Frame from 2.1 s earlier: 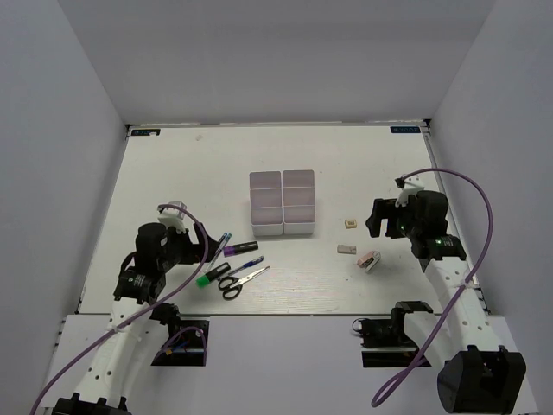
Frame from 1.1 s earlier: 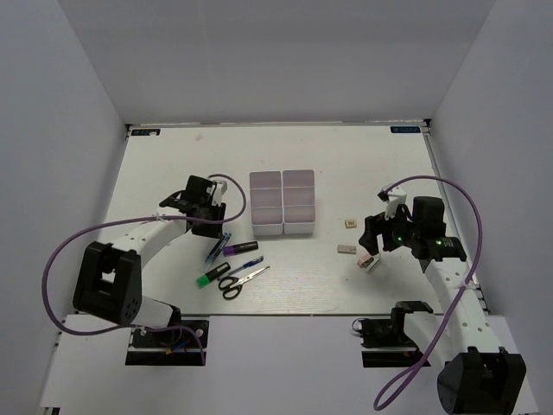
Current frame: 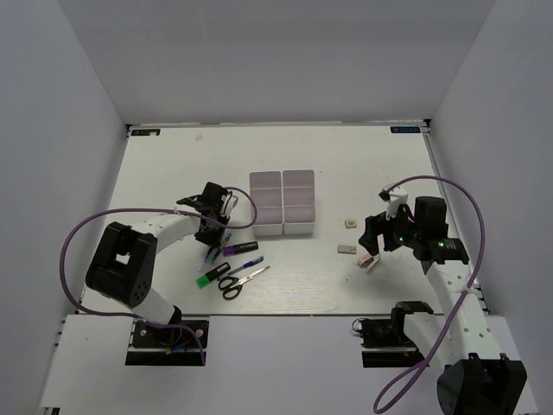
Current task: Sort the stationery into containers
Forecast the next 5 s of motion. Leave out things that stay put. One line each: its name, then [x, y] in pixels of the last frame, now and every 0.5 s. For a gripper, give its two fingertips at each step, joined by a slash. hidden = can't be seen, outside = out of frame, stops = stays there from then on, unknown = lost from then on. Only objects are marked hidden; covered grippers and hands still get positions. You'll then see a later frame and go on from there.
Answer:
light blue pen: [211, 249] [214, 234] [256, 177] [274, 161] [274, 162] [272, 173] [272, 181] stops
green pen: [219, 252] [219, 252] [219, 252] [219, 252] [219, 252] [219, 252] [219, 252] [219, 252] [219, 253] [221, 253] [243, 192]
green highlighter: [213, 275] [213, 275] [213, 275] [213, 275] [213, 275] [213, 275] [213, 275] [213, 275] [221, 282] [239, 299] [257, 326]
robot's left gripper: [210, 244]/[215, 246] [217, 226]/[217, 226] [268, 165]/[268, 165] [278, 150]/[278, 150] [276, 163]/[276, 163] [270, 168]/[280, 176] [260, 175]/[260, 175] [222, 235]/[228, 237] [220, 244]/[229, 246] [225, 243]/[225, 243] [251, 179]/[251, 179]
robot's right gripper: [360, 240]/[381, 229] [369, 235]/[373, 233] [365, 235]/[369, 232] [359, 239]/[363, 234] [358, 240]/[363, 234] [355, 243]/[366, 231] [362, 238]/[364, 236] [361, 241]/[361, 241] [362, 241]/[362, 241] [362, 241]/[364, 240] [360, 242]/[366, 237]

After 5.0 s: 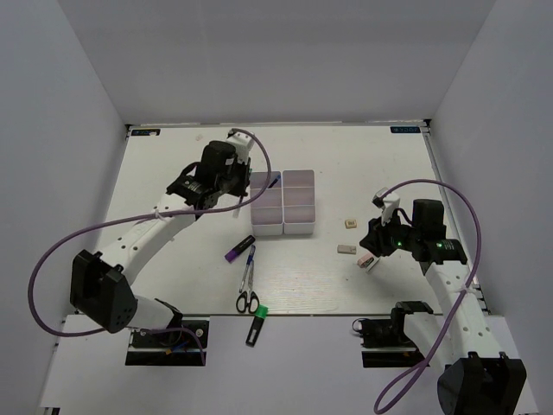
green pen: [242, 192] [274, 171] [277, 163] [274, 172] [275, 182] stops
robot's left gripper: [248, 182]/[248, 182] [281, 168]/[281, 168] [284, 151]/[284, 151] [280, 162]/[280, 162] [273, 158]/[282, 165] [212, 214]/[237, 222] [161, 247]/[192, 246] [141, 254]/[171, 245] [137, 256]/[167, 245] stops
robot's right gripper: [360, 242]/[366, 238] [360, 242]/[366, 237] [360, 242]/[366, 237] [357, 244]/[367, 236] [354, 246]/[367, 234] [332, 256]/[324, 234] [292, 290]/[278, 274] [267, 319]/[254, 308] [258, 330]/[244, 320] [259, 332]/[246, 324] [261, 334]/[250, 329]

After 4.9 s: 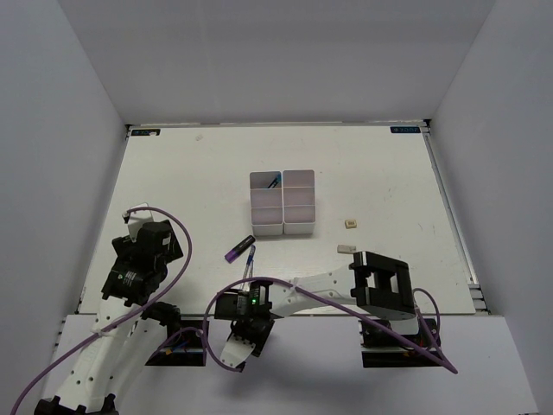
green highlighter: hidden [257, 326] [270, 318] hidden hidden hidden hidden hidden hidden [305, 184] [305, 184]
robot's left gripper: [137, 256]/[167, 245] [137, 256]/[167, 245] [137, 256]/[167, 245] [154, 253]/[184, 246] [161, 251]/[191, 246] [163, 251]/[193, 246] [164, 251]/[193, 246] [165, 251]/[194, 247] [204, 251]/[212, 251] [227, 243]/[244, 250] [232, 239]/[244, 246]
robot's right gripper: [261, 334]/[249, 328] [260, 333]/[253, 330] [266, 321]/[260, 315] [281, 216]/[279, 208] [293, 163]/[291, 156] [306, 176]/[303, 170] [305, 177]/[302, 171] [307, 178]/[302, 169] [306, 186]/[308, 167] [325, 239]/[331, 227] [330, 239]/[338, 228]

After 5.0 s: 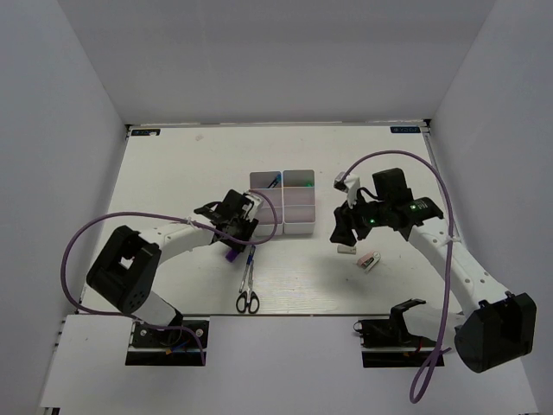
purple highlighter: [240, 249] [239, 246] [252, 214] [303, 177] [304, 169] [304, 170] [300, 179] [299, 183] stops
robot's left gripper: [232, 239]/[244, 246] [235, 241]/[242, 244] [251, 205]/[258, 209] [306, 170]/[312, 175] [303, 162]/[308, 167] [305, 162]/[310, 168] [301, 167]/[307, 174] [304, 170]/[306, 171] [243, 217]/[263, 230] [204, 251]/[226, 261] [203, 251]/[225, 261]
robot's right gripper: [330, 238]/[339, 228] [334, 232]/[343, 223] [339, 230]/[340, 230] [345, 229]/[345, 228] [347, 228]/[347, 227] [347, 228]/[348, 227] [345, 231]/[354, 222] [351, 226]/[358, 221] [351, 232]/[364, 225] [342, 222]/[356, 216] [349, 222]/[356, 220]

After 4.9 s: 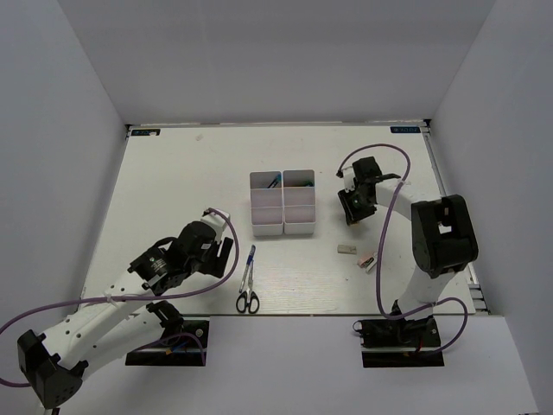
small yellow eraser: [353, 221] [333, 210] [312, 199] [298, 195] [294, 200] [290, 203] stops
robot's left gripper: [203, 251]/[225, 261] [202, 253]/[224, 262] [202, 253]/[224, 263] [206, 255]/[227, 266] [226, 265]/[232, 269] [296, 252]/[304, 262] [346, 244]/[353, 258] [354, 240]/[360, 254] [345, 239]/[350, 252] [344, 243]/[348, 252] [337, 247]/[339, 251]
robot's right gripper: [349, 222]/[356, 219] [337, 209]/[342, 205] [295, 201]/[301, 199] [293, 194]/[300, 192] [292, 190]/[302, 186] [347, 226]/[359, 215] [392, 233]/[409, 225] [396, 242]/[413, 236] stops

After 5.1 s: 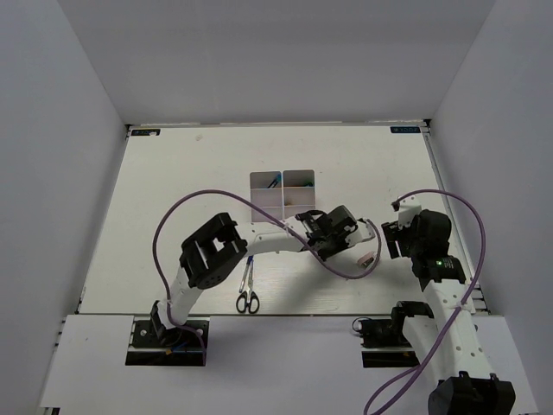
pink stapler: [369, 261] [369, 261] [369, 261] [369, 261] [369, 261] [369, 261] [369, 261] [369, 261] [368, 260] [349, 244] [321, 212]
robot's left gripper: [329, 247]/[331, 252] [314, 216]/[316, 221] [292, 185]/[295, 189] [293, 190]/[296, 195] [292, 191]/[300, 204] [295, 197]/[304, 208] [205, 258]/[228, 270] [201, 264]/[225, 274] [204, 265]/[227, 274] [208, 268]/[230, 275] [209, 270]/[230, 278]
robot's right gripper: [393, 240]/[417, 232] [403, 237]/[404, 236] [398, 238]/[404, 236] [396, 239]/[404, 237] [391, 241]/[408, 235] [379, 249]/[385, 242] [370, 264]/[368, 245] [376, 266]/[370, 248] [376, 265]/[373, 257] [352, 245]/[350, 235] [314, 215]/[315, 205]

